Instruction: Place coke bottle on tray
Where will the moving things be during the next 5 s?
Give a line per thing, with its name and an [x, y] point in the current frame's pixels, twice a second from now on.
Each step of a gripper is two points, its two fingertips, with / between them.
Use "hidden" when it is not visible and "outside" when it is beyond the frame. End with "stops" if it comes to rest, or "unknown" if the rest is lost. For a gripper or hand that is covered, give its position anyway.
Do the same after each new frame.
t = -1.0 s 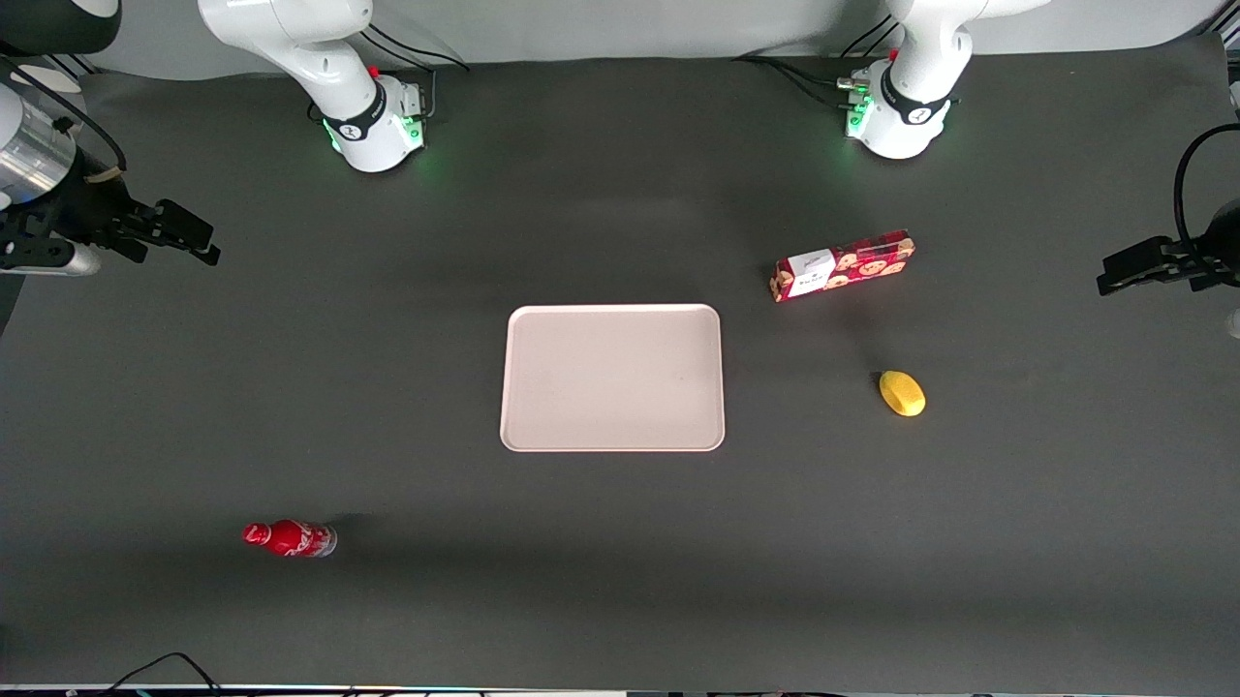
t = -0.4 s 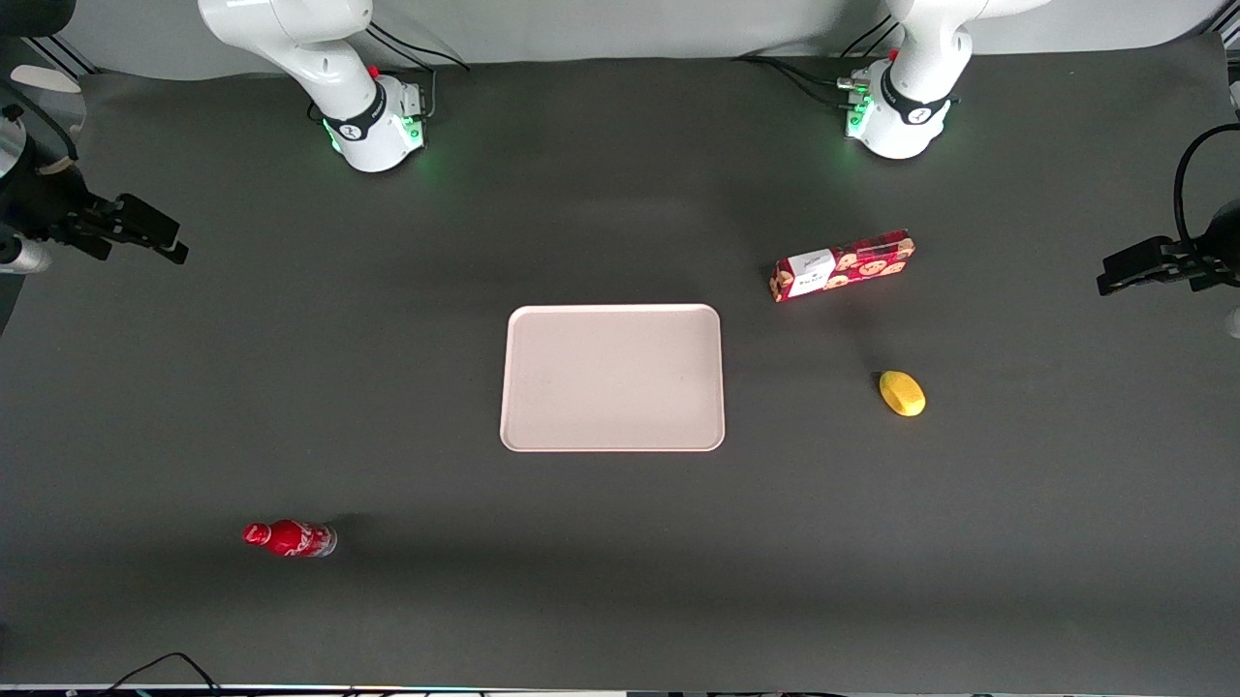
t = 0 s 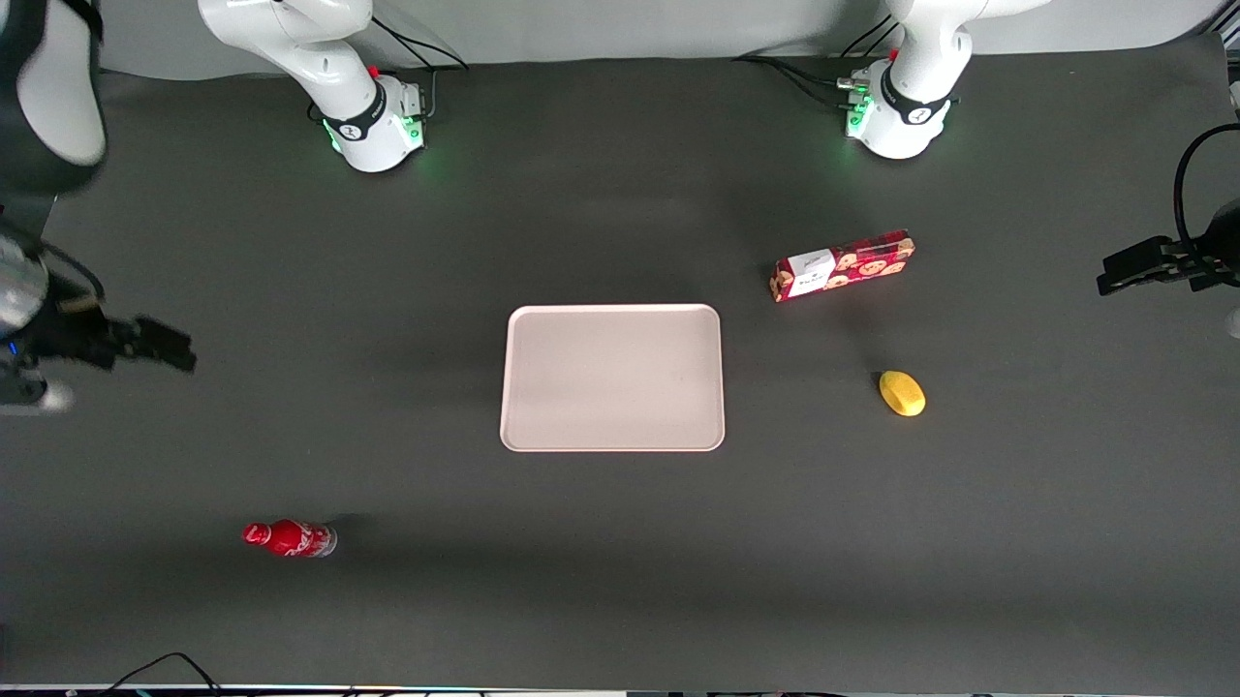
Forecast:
red coke bottle: [293, 538] [293, 538] [293, 538] [293, 538] [293, 538] [293, 537] [289, 518] [265, 441] [347, 333] [493, 317] [528, 352]
gripper: [119, 363]/[192, 365] [176, 509]/[245, 508] [213, 553]/[277, 551] [241, 552]/[278, 551] [249, 549]/[278, 549] [251, 549]/[279, 548] [260, 536]/[279, 536] [203, 456]/[226, 455] [289, 335]/[312, 337] [458, 331]/[478, 337] [497, 356]/[513, 363]

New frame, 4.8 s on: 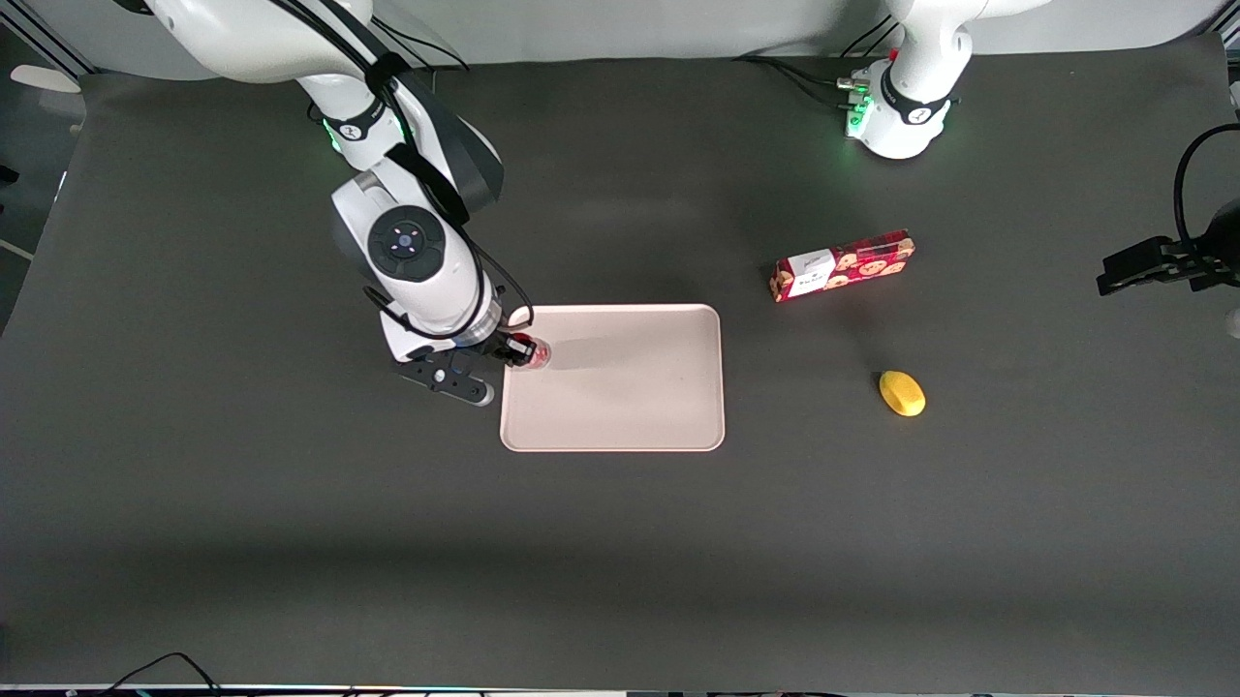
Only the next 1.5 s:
gripper: [495, 354]/[513, 360] [504, 358]/[520, 365] [486, 356]/[524, 372] [339, 299]/[412, 317]

